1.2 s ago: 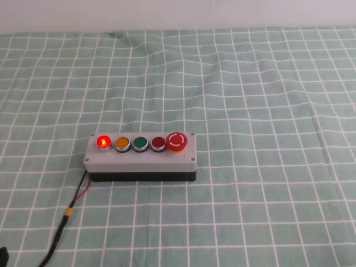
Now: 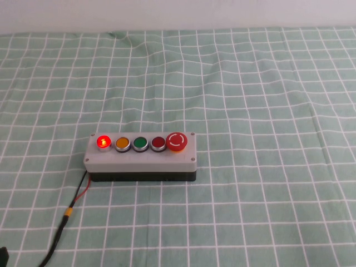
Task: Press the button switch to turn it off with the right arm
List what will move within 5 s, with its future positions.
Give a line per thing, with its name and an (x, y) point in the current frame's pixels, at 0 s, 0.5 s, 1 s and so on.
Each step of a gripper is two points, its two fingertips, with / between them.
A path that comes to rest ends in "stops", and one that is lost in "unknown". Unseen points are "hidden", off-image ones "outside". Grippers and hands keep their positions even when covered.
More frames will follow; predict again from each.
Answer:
robot's right gripper: outside outside outside outside outside (230, 81)/(230, 81) (127, 101)/(127, 101) (89, 124)/(89, 124) (95, 135)/(95, 135) (80, 72)/(80, 72) outside

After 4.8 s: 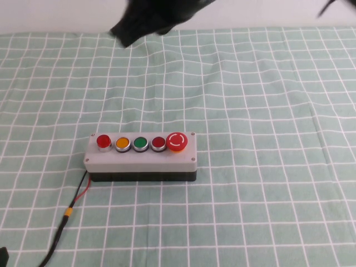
robot's right gripper: (128, 23)/(128, 23) outside (265, 28)/(265, 28) (355, 218)/(355, 218) outside outside outside outside outside stops

